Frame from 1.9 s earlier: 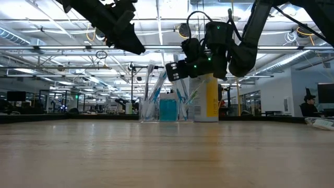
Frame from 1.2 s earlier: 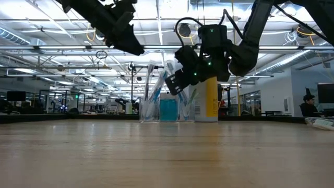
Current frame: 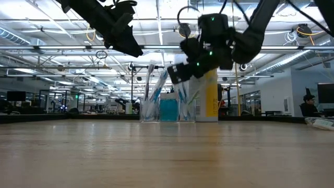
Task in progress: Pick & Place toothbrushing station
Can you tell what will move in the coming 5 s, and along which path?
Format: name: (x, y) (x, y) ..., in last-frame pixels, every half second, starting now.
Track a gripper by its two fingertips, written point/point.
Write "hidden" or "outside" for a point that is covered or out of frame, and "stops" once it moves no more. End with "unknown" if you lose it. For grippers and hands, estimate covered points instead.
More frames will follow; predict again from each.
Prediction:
pale green wrapped toothbrush: (323, 124) (323, 124) (323, 124) (322, 124) (321, 124) (312, 124) (282, 114) (209, 62) (192, 48) (189, 43) (185, 38)
robot's left gripper: (139, 56)/(142, 54) (140, 56)/(143, 54) (140, 56)/(143, 54) (140, 56)/(144, 53) (141, 54)/(145, 51) (142, 54)/(145, 51) (142, 53)/(146, 50) (147, 49)/(149, 43) (169, 45)/(171, 37) (179, 27)/(180, 17) (181, 22)/(181, 12)
robot's right gripper: (181, 77)/(188, 75) (185, 60)/(191, 57) (236, 84)/(239, 86) outside outside (333, 128)/outside (281, 118)/(281, 118) (195, 53)/(195, 53) (185, 34)/(185, 34) (185, 32)/(185, 32) (183, 24)/(183, 24)

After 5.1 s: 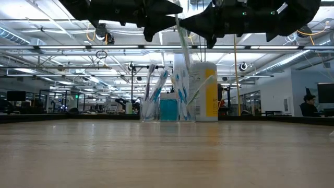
pale green wrapped toothbrush: (184, 38) (177, 40) (175, 48) (167, 60) (149, 68) (145, 81) (145, 89) (145, 96) stops
robot's left gripper: (181, 20)/(181, 10) (180, 23)/(180, 18) (179, 27)/(179, 26) (172, 44)/(173, 43) (152, 49)/(153, 49) (150, 61)/(152, 61) (152, 76)/(154, 76) (143, 88)/(146, 88) (152, 88)/(155, 87) (150, 91)/(152, 91) (151, 91)/(152, 91)
robot's right gripper: (181, 24)/(181, 24) (175, 27)/(175, 27) (175, 31)/(175, 33) (186, 39)/(187, 43) (202, 38)/(202, 42) stops

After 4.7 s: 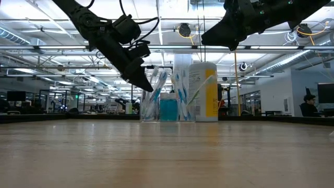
blue wrapped toothbrush: (332, 134) (332, 134) (332, 134) (332, 134) (332, 133) (331, 132) (330, 130) (293, 108) (218, 73) (186, 65) (182, 77)
robot's left gripper: (151, 91)/(152, 91) (154, 89)/(156, 88) (161, 83)/(161, 82) (160, 84)/(160, 84) (162, 81)/(163, 81) (165, 78)/(165, 77) (165, 78)/(165, 77) (170, 71)/(171, 69) (164, 46)/(165, 42) (162, 47)/(164, 43) (160, 52)/(161, 48)
robot's right gripper: (202, 38)/(202, 42) (204, 27)/(203, 35) (205, 20)/(205, 28) outside outside outside outside (271, 83)/(271, 83) (202, 63)/(202, 63) (192, 34)/(192, 34) (190, 64)/(190, 64)

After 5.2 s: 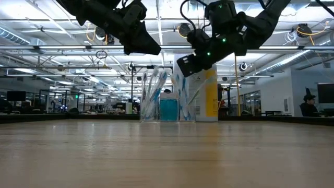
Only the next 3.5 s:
robot's left gripper: (159, 53)/(160, 50) (159, 53)/(160, 50) (153, 61)/(155, 59) (130, 49)/(131, 48) (104, 26)/(103, 23) (93, 33)/(90, 30) (88, 44)/(84, 40) (87, 49)/(83, 45)
robot's right gripper: (190, 69)/(190, 69) (189, 81)/(189, 81) (188, 84)/(191, 81) (207, 56)/(209, 53) (244, 32)/(243, 33) (267, 37)/(267, 37) (294, 33)/(294, 33) (291, 41)/(290, 41)

